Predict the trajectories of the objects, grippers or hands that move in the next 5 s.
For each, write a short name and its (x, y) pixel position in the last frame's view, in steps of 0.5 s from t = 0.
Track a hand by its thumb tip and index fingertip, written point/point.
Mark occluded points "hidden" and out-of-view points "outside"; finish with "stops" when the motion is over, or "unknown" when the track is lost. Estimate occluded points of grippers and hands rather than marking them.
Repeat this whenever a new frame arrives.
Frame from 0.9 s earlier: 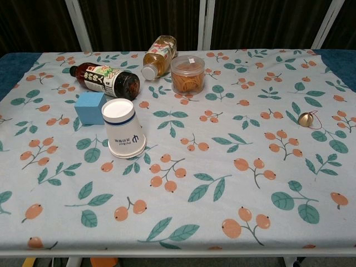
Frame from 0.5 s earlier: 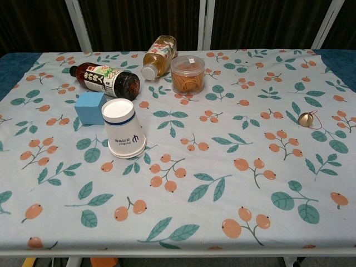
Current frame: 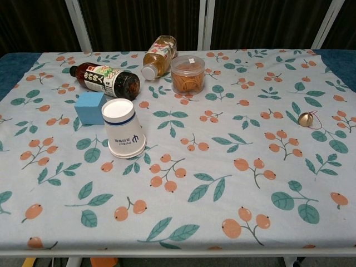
small brass bell with red string: (306, 120) (306, 120) (306, 120) (306, 120) (306, 120) (305, 120) (305, 119) (305, 119) (305, 119) (306, 99) (323, 58)
right robot hand: outside (330, 120)/(295, 77) (323, 120)/(293, 87) (316, 118)/(295, 98) (311, 116)/(298, 103) (310, 117)/(301, 106) (310, 115)/(302, 108) (309, 115)/(304, 110) (309, 114)/(305, 111) (311, 94)/(308, 91) (331, 51)/(327, 49)

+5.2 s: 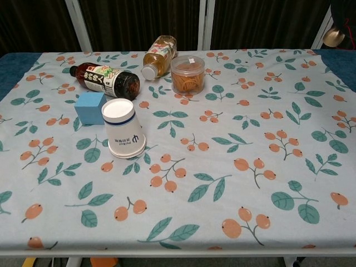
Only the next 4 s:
small brass bell with red string: (334, 37) (327, 51) (321, 70) (316, 77) (311, 90) (310, 93) (305, 102) (297, 116) (291, 117)
right robot hand: (343, 30)/(339, 27) (335, 44)/(332, 42) (329, 64)/(325, 62) (325, 71)/(322, 70) (318, 84)/(315, 82) (317, 88)/(314, 86) (312, 97)/(309, 95) (301, 111)/(299, 109) (303, 120)/(295, 111)

